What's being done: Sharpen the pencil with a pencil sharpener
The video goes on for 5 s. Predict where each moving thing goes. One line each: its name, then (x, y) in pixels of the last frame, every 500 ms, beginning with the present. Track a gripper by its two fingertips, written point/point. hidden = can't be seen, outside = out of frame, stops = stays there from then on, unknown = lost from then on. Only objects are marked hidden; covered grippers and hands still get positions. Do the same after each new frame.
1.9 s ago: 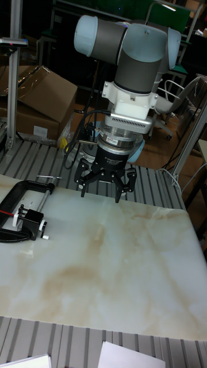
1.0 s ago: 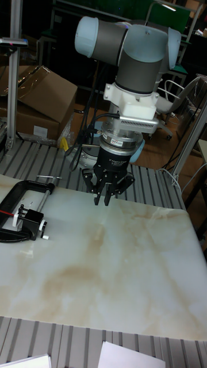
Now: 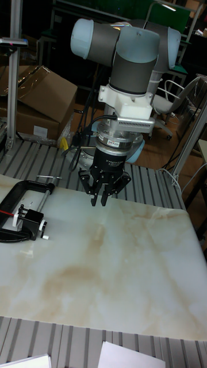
black two-finger gripper: (93, 206)/(103, 206) (94, 206)/(105, 206) (94, 209)/(107, 209) (95, 210)/(108, 209) (96, 209)/(108, 208) (91, 208)/(100, 207) (82, 211)/(88, 209) (74, 215)/(77, 210) (64, 222)/(67, 217) (57, 228)/(60, 223) (52, 233)/(55, 228)

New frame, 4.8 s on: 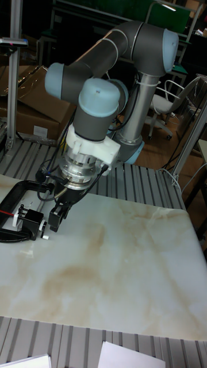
black two-finger gripper: (53, 231)/(56, 226) (51, 237)/(54, 232) (49, 241)/(52, 235) (49, 243)/(52, 237) (47, 242)/(50, 237) (45, 242)/(48, 237) (45, 242)/(48, 237) (46, 241)/(48, 237) (49, 237)/(51, 233) (51, 232)/(53, 229) (53, 226)/(54, 224)

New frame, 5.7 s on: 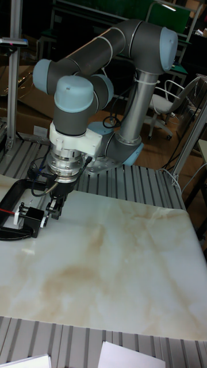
black two-finger gripper: (55, 219)/(56, 217) (53, 228)/(54, 224) (51, 237)/(53, 231) (50, 244)/(52, 237) (49, 248)/(51, 240) (50, 248)/(52, 241) (53, 240)/(54, 235) (56, 230)/(57, 228) (52, 235)/(53, 233) (49, 241)/(50, 239) (49, 244)/(49, 242)

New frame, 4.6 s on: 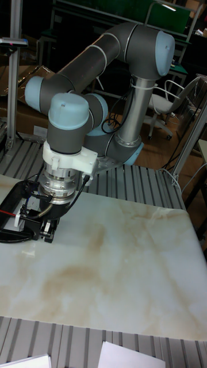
black two-finger gripper: (48, 242)/(49, 240) (49, 244)/(50, 242) (49, 245)/(50, 243) (47, 242)/(48, 240) (46, 240)/(47, 238) (48, 241)/(49, 239) (49, 242)/(50, 240) (49, 243)/(50, 241) (48, 245)/(48, 243) (49, 242)/(50, 240) (51, 238)/(52, 235)

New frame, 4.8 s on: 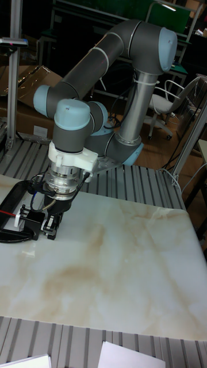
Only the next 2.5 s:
black two-finger gripper: (51, 239)/(52, 237) (51, 237)/(53, 234) (51, 235)/(53, 231) (52, 233)/(54, 228) (65, 232)/(68, 229) (73, 232)/(76, 230)

